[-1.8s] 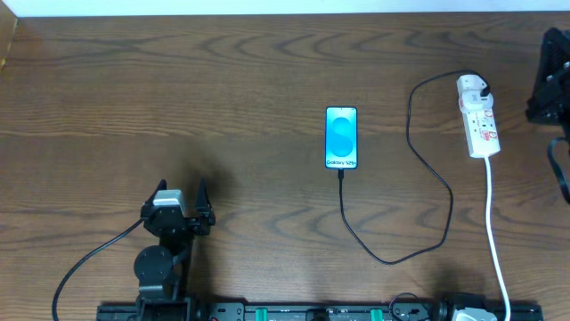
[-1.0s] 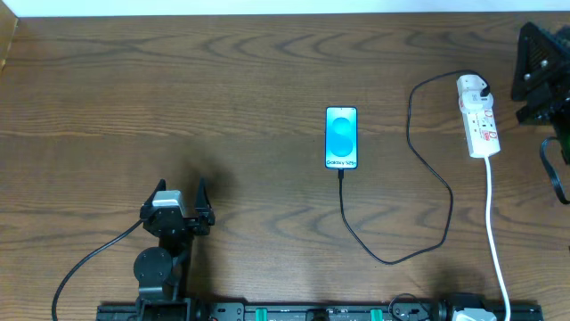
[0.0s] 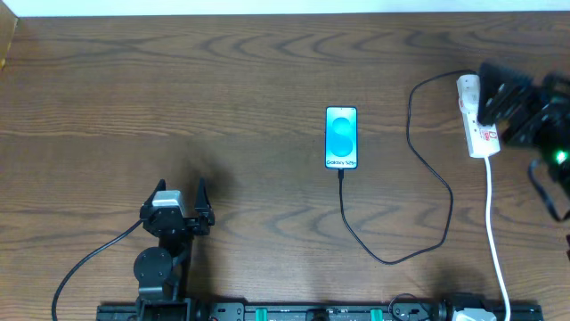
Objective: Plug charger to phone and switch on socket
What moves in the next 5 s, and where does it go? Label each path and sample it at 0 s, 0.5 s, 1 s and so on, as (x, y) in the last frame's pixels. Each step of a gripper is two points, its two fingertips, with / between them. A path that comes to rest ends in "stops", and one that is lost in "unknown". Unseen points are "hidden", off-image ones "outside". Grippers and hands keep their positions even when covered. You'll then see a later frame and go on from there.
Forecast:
right gripper: (484, 64)/(551, 75) (531, 0)/(568, 0) (534, 1)/(568, 11) (567, 132)/(568, 143) (567, 221)/(568, 232) outside outside outside outside outside outside

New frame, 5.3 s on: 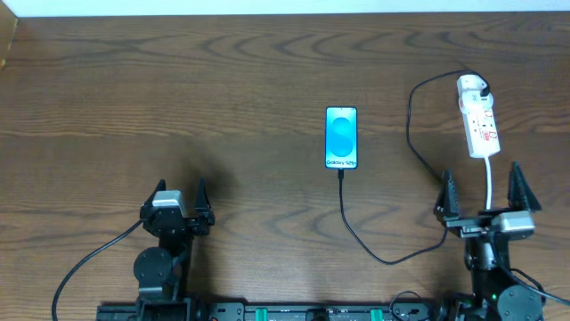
right gripper: (447, 169)/(515, 161) (438, 171)/(502, 162) (426, 175)/(486, 164) (415, 182)/(471, 168) stops

